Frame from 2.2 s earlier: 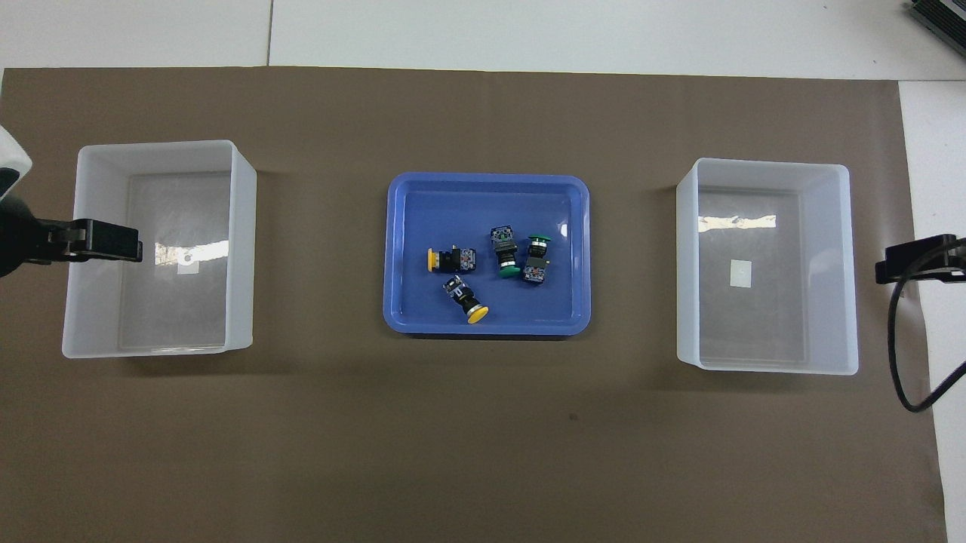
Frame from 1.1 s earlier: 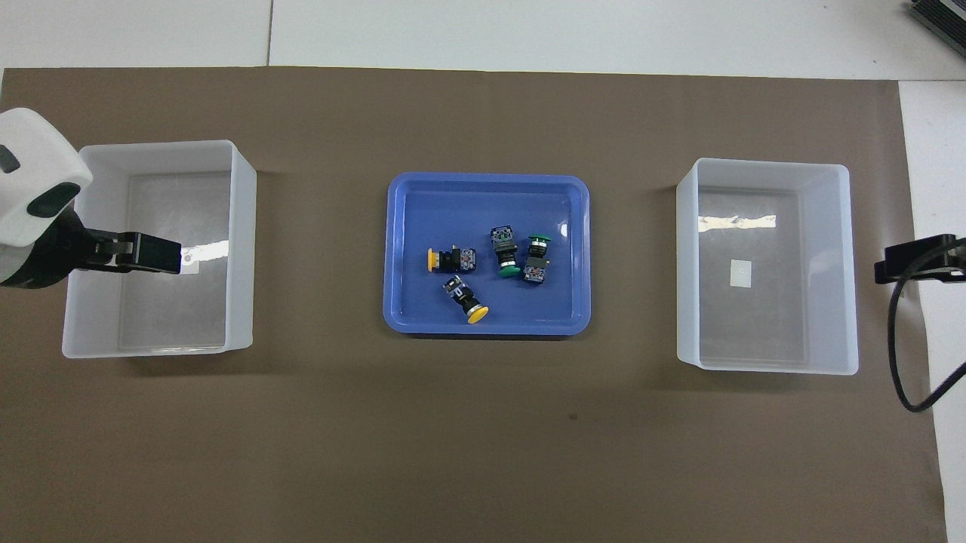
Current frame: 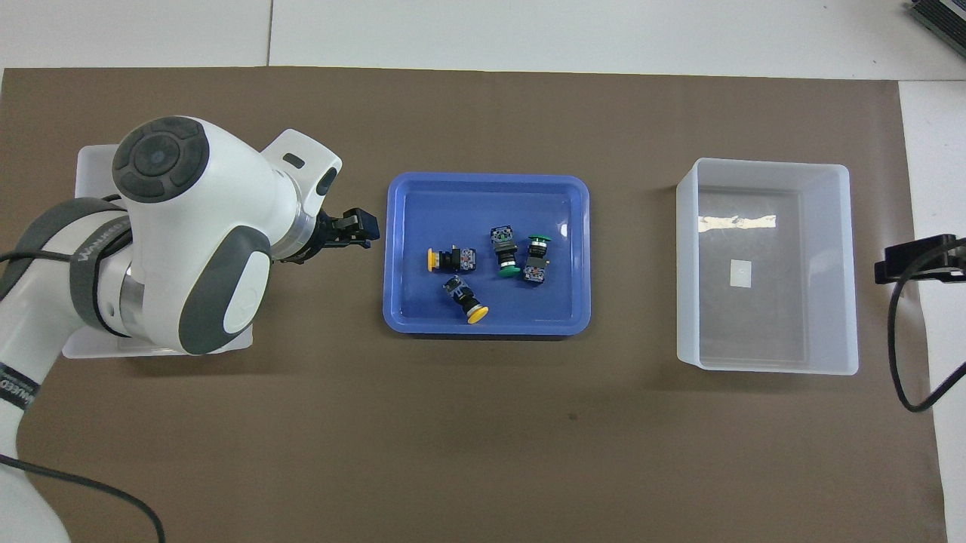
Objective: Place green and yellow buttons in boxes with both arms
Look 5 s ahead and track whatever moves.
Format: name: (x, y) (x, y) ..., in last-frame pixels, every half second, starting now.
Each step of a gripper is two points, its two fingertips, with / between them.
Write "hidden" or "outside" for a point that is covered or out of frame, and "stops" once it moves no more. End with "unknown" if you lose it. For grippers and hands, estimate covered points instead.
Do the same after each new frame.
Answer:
yellow button: (466, 299) (466, 299) (465, 299) (463, 300) (461, 294) (408, 249) (281, 215) (186, 214) (189, 237) (195, 248) (187, 246)
robot's left gripper: (363, 238)/(302, 253) (434, 243)/(385, 271) (469, 262)/(425, 292) (474, 282)/(441, 305) (464, 283)/(449, 294) (431, 236)/(415, 248) (298, 200)/(279, 209) (174, 199)/(155, 205) (208, 230)/(189, 234) (209, 229)/(182, 232) (193, 205)/(149, 209)
robot's right gripper: outside/(883, 273) outside/(884, 273) outside/(883, 273) outside/(882, 273) outside/(881, 274) (951, 270)/(864, 263) (761, 241)/(690, 230) (631, 223)/(574, 209) (583, 231)/(531, 217) (578, 242)/(527, 230) (560, 250)/(511, 239)

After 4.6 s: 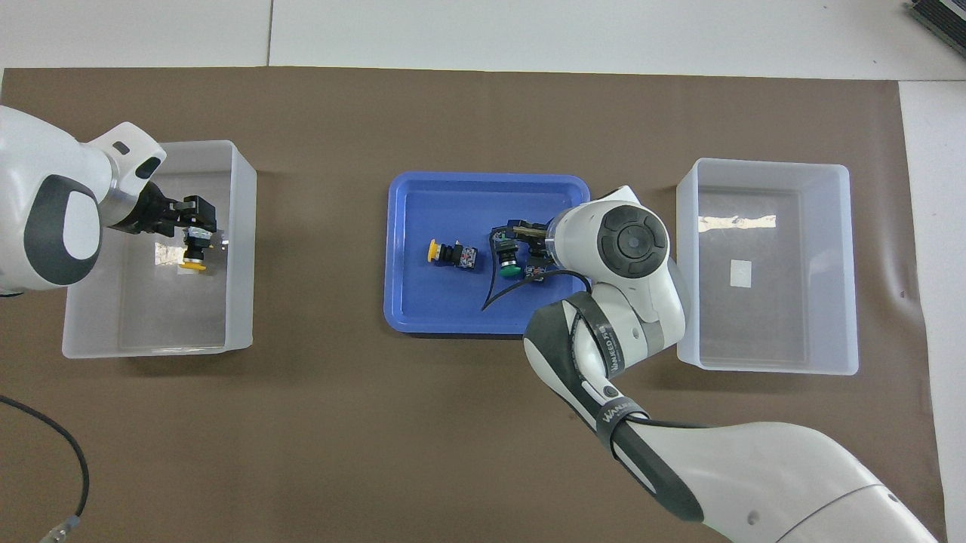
yellow button: (453, 255) (453, 255) (453, 255) (453, 255) (453, 255) (453, 255) (453, 255) (453, 255) (452, 255) (446, 253) (423, 229)
green button: (536, 259) (536, 259) (536, 259) (537, 258) (557, 244) (680, 226) (778, 244) (778, 262) (750, 275) stops
robot's left gripper: (209, 224)/(174, 229) (192, 204)/(147, 207) (238, 203)/(191, 208) (275, 196)/(229, 207) (293, 194)/(248, 208) (369, 195)/(339, 230) (440, 227)/(424, 269) (456, 231)/(443, 273) (463, 240)/(451, 281) (460, 248)/(453, 271) (443, 223)/(435, 247)
robot's right gripper: (574, 245)/(523, 233) (561, 249)/(512, 238) (562, 244)/(518, 233) (550, 242)/(529, 237) (562, 232)/(541, 226) (697, 201)/(672, 196) (808, 217)/(783, 218) (787, 247)/(764, 248) (776, 256)/(748, 256) (800, 232)/(744, 234) (769, 198)/(709, 195)

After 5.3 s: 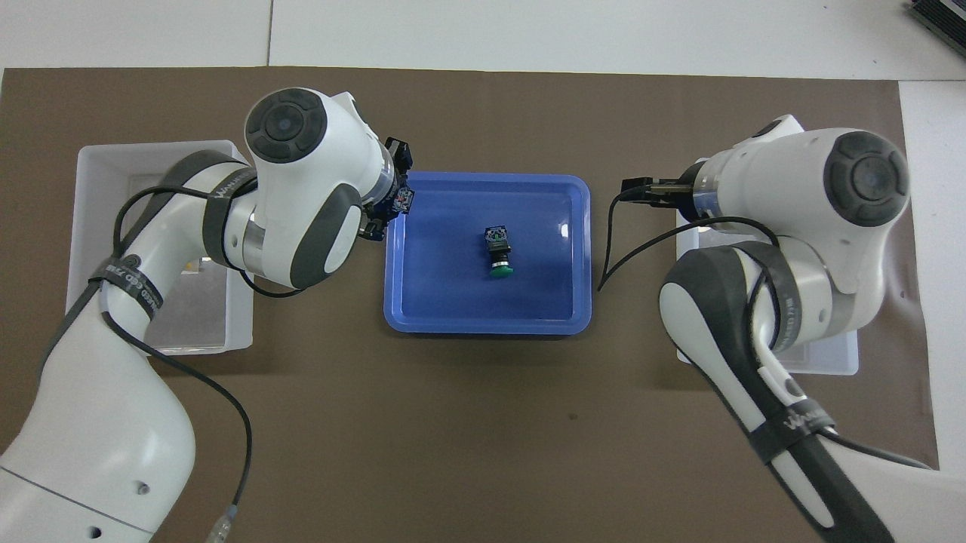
yellow button: (389, 195) (241, 185) (135, 184) (124, 200) (131, 221) (154, 223) stops
green button: (498, 252) (498, 252) (499, 252) (510, 244) (589, 221) (722, 221) (740, 267) (718, 279) stops
robot's left gripper: (403, 185)/(393, 211) (260, 183)/(239, 204) (138, 186)/(109, 195) (137, 211)/(109, 211) (139, 233)/(113, 232) (145, 227)/(96, 224) (104, 213)/(44, 205) (68, 225)/outside (129, 288)/(57, 281) (143, 294)/(73, 295) (154, 290)/(83, 294)
robot's right gripper: (690, 200)/(631, 194) (561, 226)/(506, 222) (531, 243)/(480, 242) (518, 242)/(495, 241) (600, 200)/(575, 197) (750, 202)/(724, 204) (763, 254)/(738, 256) (787, 240)/(730, 243) (874, 212)/(802, 210) outside/(899, 237) outside/(913, 254)

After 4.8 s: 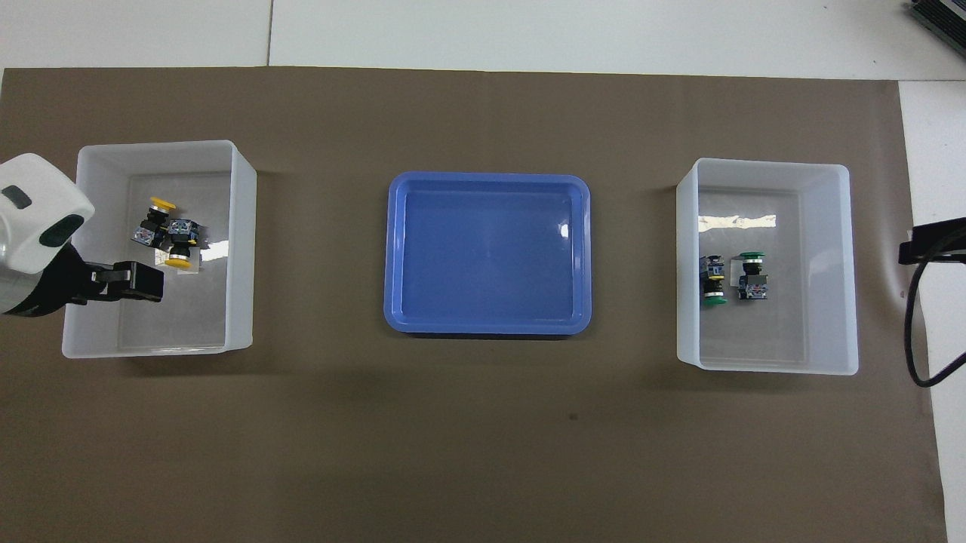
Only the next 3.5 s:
robot's right gripper: outside/(908, 253) outside/(908, 259) outside/(907, 273) stops

